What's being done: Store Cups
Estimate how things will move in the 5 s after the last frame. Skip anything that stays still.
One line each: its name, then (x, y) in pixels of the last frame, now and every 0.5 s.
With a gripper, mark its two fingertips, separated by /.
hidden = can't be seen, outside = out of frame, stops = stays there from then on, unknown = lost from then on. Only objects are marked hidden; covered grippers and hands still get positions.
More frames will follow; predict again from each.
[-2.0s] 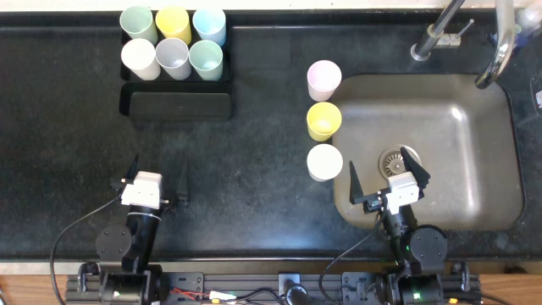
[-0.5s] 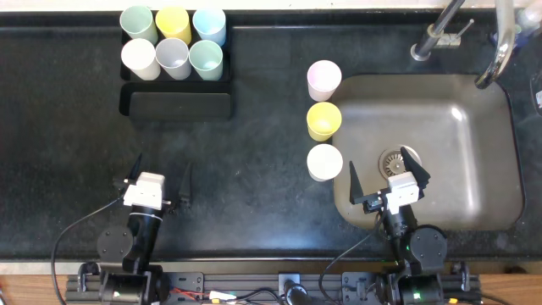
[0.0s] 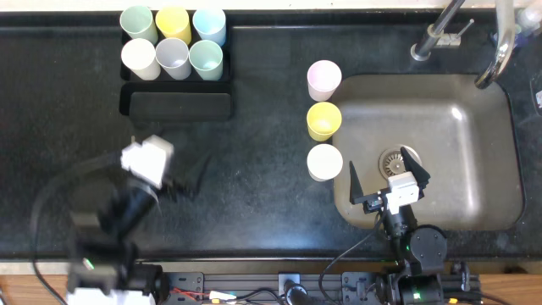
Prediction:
pink cup: (324, 80) (324, 80) (324, 80) (324, 80) (324, 80) (322, 76) (321, 71) (243, 65) (158, 82) (134, 90) (134, 92)
robot's left gripper: (168, 120)/(210, 145) (233, 27)/(276, 31) (281, 72)/(324, 68) (279, 72)/(320, 66) (280, 81)/(320, 75) (282, 85)/(320, 77) (303, 70)/(304, 70) (210, 40)/(211, 40) (124, 104)/(125, 103) stops

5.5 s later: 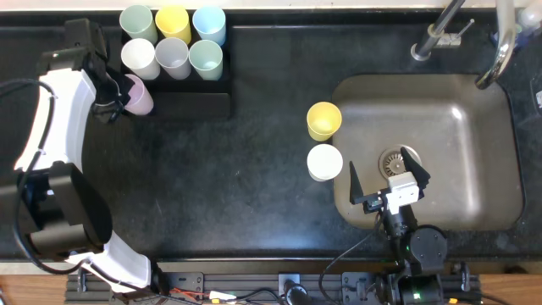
yellow cup: (324, 121) (324, 121) (324, 121) (324, 121) (324, 121) (323, 121) (322, 121) (253, 97) (167, 67) (166, 76) (170, 87)
robot's left gripper: (118, 107)/(118, 106) (117, 102)/(118, 102) (117, 108)/(122, 99) (107, 117)/(129, 81) (252, 103)/(293, 90) (277, 131)/(317, 123) (279, 130)/(312, 123) (282, 109)/(282, 109) (149, 80)/(149, 80) (150, 88)/(150, 88) (156, 97)/(156, 96)

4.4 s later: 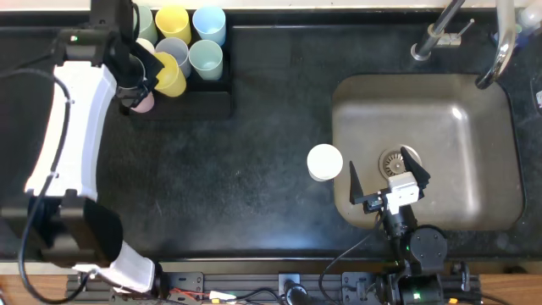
yellow cup: (165, 74) (170, 86) (169, 89) (169, 91) stops
robot's left gripper: (148, 85)/(149, 85) (155, 96)/(155, 95) (155, 97)/(155, 97) (152, 101)/(159, 92) (143, 111)/(169, 82) (123, 131)/(158, 95) (140, 161)/(176, 148) (130, 152)/(179, 156) (136, 158)/(182, 162) stops

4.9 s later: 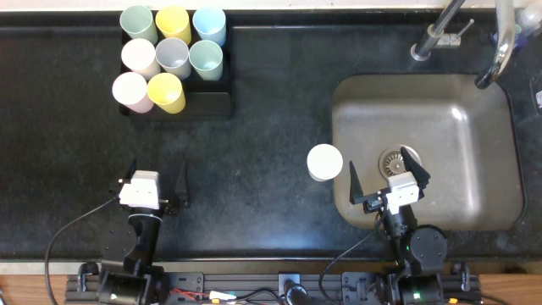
white cup: (324, 163) (324, 163) (324, 163) (324, 163) (324, 163) (324, 163) (319, 147) (268, 89) (219, 59) (211, 77) (211, 88)
robot's right gripper: (352, 161)/(399, 147) (354, 168)/(401, 152) (347, 151)/(393, 129) (331, 162)/(363, 134) (331, 161)/(361, 135) (330, 161)/(358, 136) (340, 151)/(341, 150) (298, 75)/(298, 75) (224, 55)/(224, 55) (226, 69)/(227, 69) (226, 83)/(226, 83)

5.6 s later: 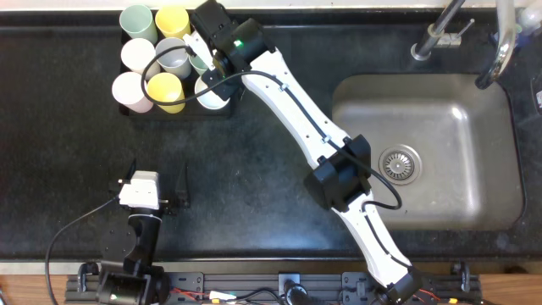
robot's right gripper: (226, 85)/(226, 85) (229, 93)/(229, 93) (218, 107)/(241, 76) (223, 46)/(257, 15) (338, 12)/outside (342, 104)/(390, 95) (350, 132)/(398, 123) (371, 143)/(420, 141) (370, 154)/(418, 153) (375, 153)/(423, 152) (374, 153)/(422, 152)

